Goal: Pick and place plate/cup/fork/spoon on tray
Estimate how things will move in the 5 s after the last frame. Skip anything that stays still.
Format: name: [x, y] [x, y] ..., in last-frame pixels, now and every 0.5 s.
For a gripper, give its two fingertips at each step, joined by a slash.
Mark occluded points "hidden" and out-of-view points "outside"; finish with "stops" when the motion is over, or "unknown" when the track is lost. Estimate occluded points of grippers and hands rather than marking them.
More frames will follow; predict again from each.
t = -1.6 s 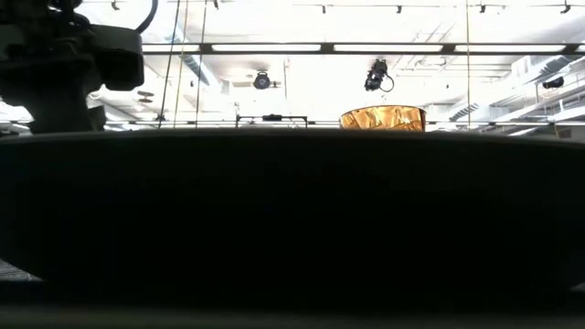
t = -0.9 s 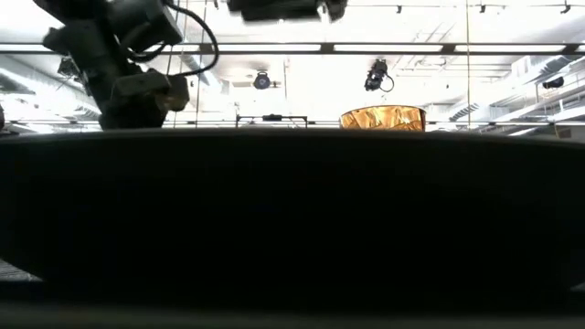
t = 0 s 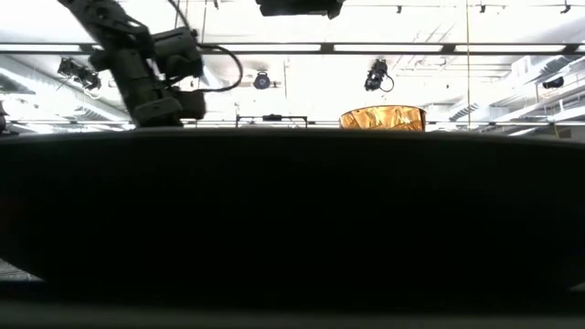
robot's left gripper: [183, 178]/[185, 175] [182, 199]/[174, 200] [176, 212]/[166, 214] [171, 213]/[169, 213] [191, 162]/[190, 163] [154, 125]/[150, 125] [21, 146]/[13, 147] outside outside [32, 142]/[20, 142] [103, 92]/[100, 92]
robot's right gripper: outside/[266, 12] outside/[266, 9] outside/[267, 3] outside/[269, 1] outside/[275, 3] outside outside outside outside outside [368, 9]/[367, 20]

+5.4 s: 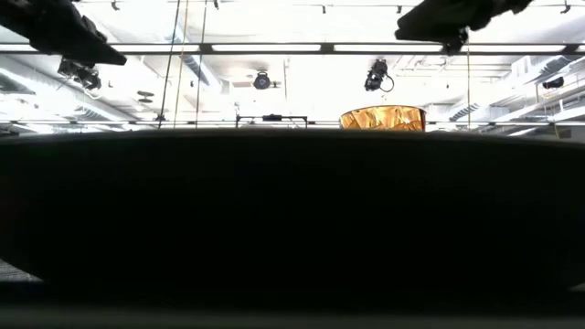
robot's left gripper: [123, 59]/[123, 59] [129, 45]/[129, 45] [125, 50]/[125, 50] [117, 40]/[116, 40] [105, 30]/[103, 28] stops
robot's right gripper: [398, 25]/[397, 34] [427, 53]/[424, 61] [434, 87]/[433, 92] [428, 104]/[429, 106] stops

